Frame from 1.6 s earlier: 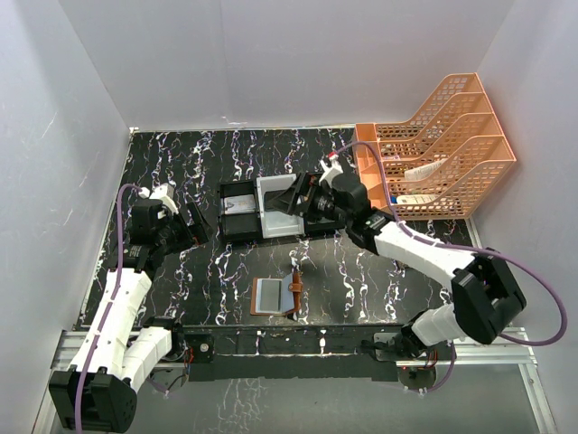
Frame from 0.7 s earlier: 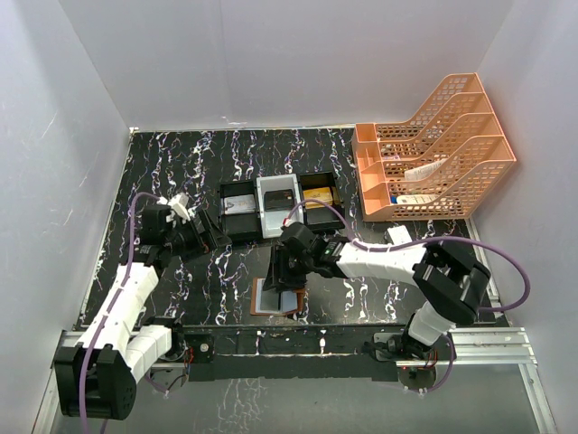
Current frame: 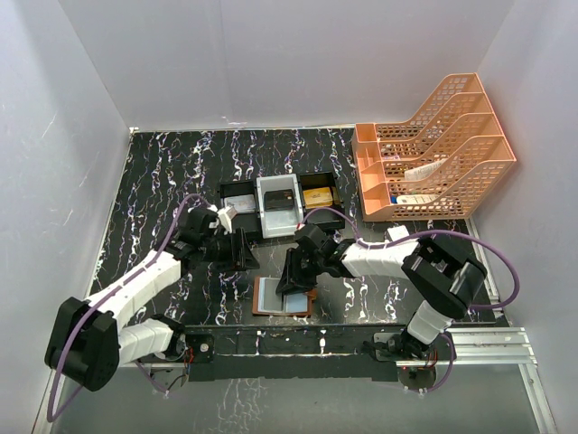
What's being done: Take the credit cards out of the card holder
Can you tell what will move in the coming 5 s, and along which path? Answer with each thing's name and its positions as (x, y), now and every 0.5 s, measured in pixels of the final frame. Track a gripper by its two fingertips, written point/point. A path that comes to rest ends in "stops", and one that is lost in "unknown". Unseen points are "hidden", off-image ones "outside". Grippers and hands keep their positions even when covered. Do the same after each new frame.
brown leather card holder: (283, 297) (281, 297) (279, 297) (278, 297) (273, 299) (273, 299) stops
black credit card: (273, 296) (271, 296) (269, 296) (268, 296) (264, 297) stops
robot's left gripper: (249, 267)/(259, 265) (262, 278)/(269, 278) (265, 289)/(268, 288) (265, 292)/(267, 292) (263, 294)/(266, 294) (257, 293)/(260, 293) (258, 294)/(260, 294) (254, 295)/(257, 295) (257, 296)/(259, 296) (249, 295)/(254, 294) (250, 295)/(255, 294)
robot's right gripper: (278, 291)/(283, 292) (277, 290)/(281, 292) (276, 290)/(279, 291) (276, 290)/(279, 292) (272, 290)/(272, 290) (272, 289)/(272, 289) (270, 290)/(270, 290) stops

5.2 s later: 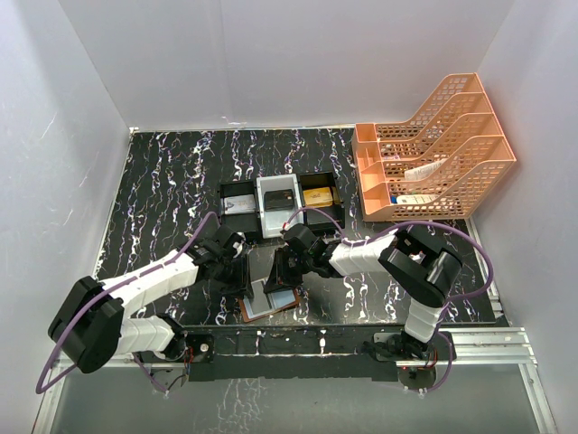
brown leather card holder: (268, 300) (268, 300) (270, 300) (276, 299) (278, 297) (279, 294) (280, 292) (280, 293) stops
black credit card: (260, 297) (261, 297) (262, 297) (268, 297) (269, 295) (271, 292) (273, 289) (273, 290) (275, 291) stops
robot's left gripper: (246, 297)/(253, 296) (251, 296)/(253, 296) (251, 296)/(252, 296) (254, 296)/(254, 295) (254, 294)/(254, 294) (255, 280)/(261, 280) (270, 283)/(272, 282) (269, 288)/(269, 288) (268, 288)/(269, 288) (267, 290)/(267, 289) (263, 288)/(267, 288)
robot's right gripper: (265, 290)/(267, 290) (265, 290)/(267, 291) (268, 291)/(268, 291) (276, 291)/(276, 291) (279, 290)/(279, 290) (282, 288)/(282, 288) (281, 285)/(281, 285) (283, 287)/(283, 287) (283, 288)/(283, 288) (288, 288)/(288, 288) (289, 288)/(289, 288)

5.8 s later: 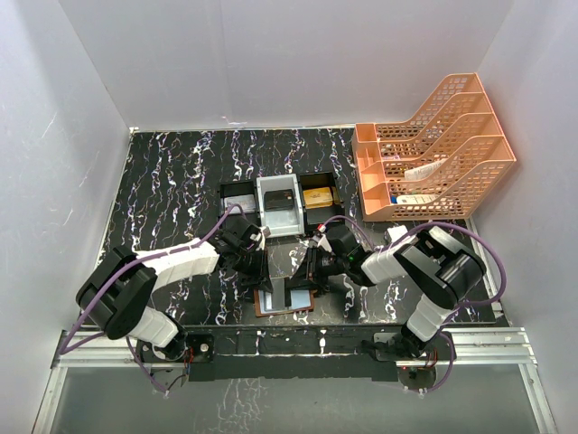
black credit card: (281, 293) (281, 293) (282, 293) (285, 290) (291, 282) (296, 267) (298, 237) (290, 202) (281, 195) (278, 199) (279, 200)
robot's left gripper: (272, 290)/(272, 290) (271, 290)/(271, 290) (272, 290)/(272, 290) (272, 291)/(272, 291) (271, 291)/(271, 291) (264, 282)/(269, 282) (241, 259)/(261, 259) (194, 245)/(223, 237) (187, 245)/(217, 237) stops
robot's right gripper: (287, 286)/(288, 287) (283, 289)/(283, 289) (286, 289)/(287, 289) (284, 289)/(285, 290) (294, 280)/(294, 280) (297, 264)/(297, 264) (300, 232)/(300, 232) (291, 197)/(291, 197) (282, 185)/(282, 185) (279, 187)/(279, 187) (276, 188)/(276, 187)

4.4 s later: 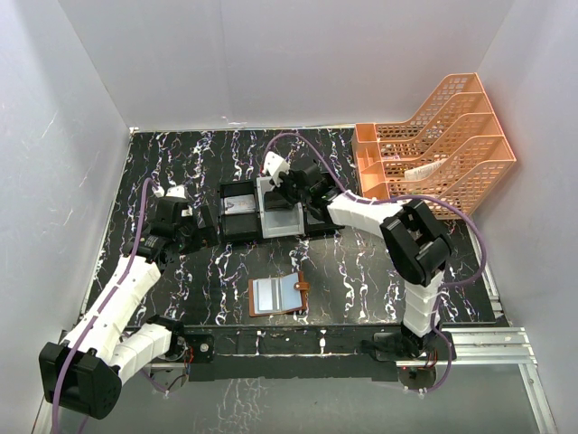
robot's right gripper: (280, 186)/(280, 186) (277, 188)/(277, 188) (275, 194)/(276, 191) (273, 195)/(274, 191) (274, 199)/(275, 193) (273, 191)/(277, 180) (275, 186)/(296, 173) (272, 222)/(295, 220) (258, 272)/(279, 269) (258, 281)/(277, 278) (259, 285)/(277, 282)

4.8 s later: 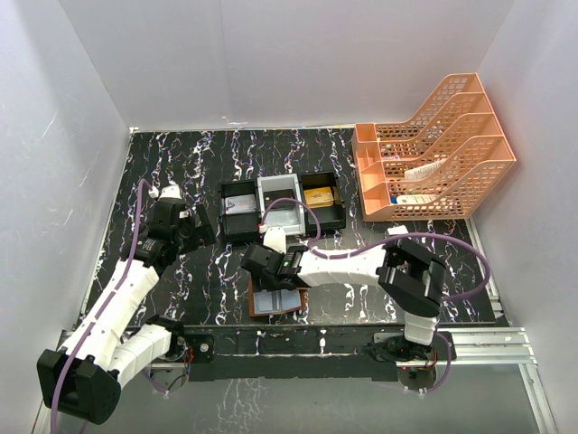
robot's left gripper: (182, 243)/(212, 234) (182, 243)/(212, 234) (185, 244)/(215, 235) (227, 268)/(243, 260) (252, 292)/(256, 290) (259, 297)/(262, 296) (258, 292)/(261, 291) (256, 297)/(259, 296) (253, 292)/(261, 289) (265, 298)/(268, 296) (268, 299)/(271, 297)

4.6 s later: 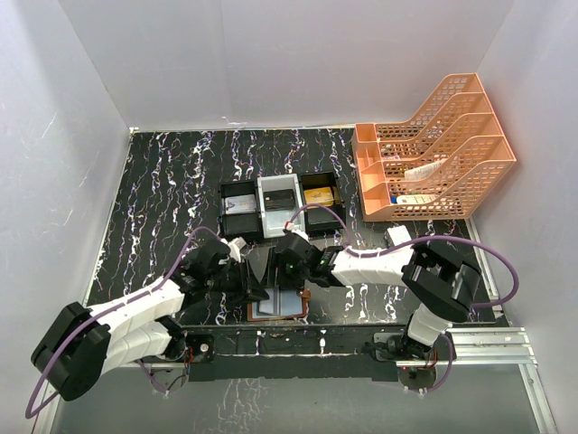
robot's left gripper: (266, 298)/(269, 296) (268, 299)/(272, 297) (279, 297)/(284, 294) (286, 302)/(300, 299) (279, 298)/(295, 296) (265, 303)/(283, 301) (281, 292)/(297, 291) (278, 291)/(291, 290) (277, 289)/(288, 288) (281, 294)/(291, 292) (282, 296)/(291, 293)
robot's right gripper: (263, 287)/(277, 288) (261, 281)/(284, 284) (270, 264)/(294, 269) (289, 269)/(310, 276) (283, 268)/(292, 272) (274, 277)/(281, 280) (299, 299)/(305, 302) (301, 297)/(306, 299) (298, 291)/(302, 292) (303, 296)/(306, 297) (303, 296)/(305, 297)

